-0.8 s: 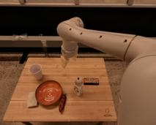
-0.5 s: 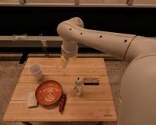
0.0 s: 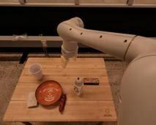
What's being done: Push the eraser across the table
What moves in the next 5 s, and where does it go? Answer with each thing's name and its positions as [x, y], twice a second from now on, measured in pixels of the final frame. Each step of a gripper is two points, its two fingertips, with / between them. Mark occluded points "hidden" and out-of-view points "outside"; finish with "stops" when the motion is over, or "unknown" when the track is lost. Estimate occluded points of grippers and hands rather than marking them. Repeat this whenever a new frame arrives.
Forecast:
robot's right gripper: [63, 68]/[74, 60] [63, 68]/[74, 60] [63, 68]/[74, 60] [63, 68]/[74, 60] [67, 69]/[78, 62] [76, 74]/[87, 68] [86, 79]/[97, 75] [88, 82]/[99, 80] [88, 82]/[99, 81] [89, 82]/[100, 81] [85, 82]/[95, 80]

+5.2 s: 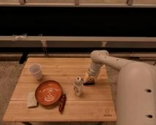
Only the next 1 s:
rectangular eraser with black base: [87, 81] [80, 83] [73, 85]
robot's right gripper: [83, 82]/[94, 80] [76, 82]/[86, 81] [69, 81]/[80, 81]

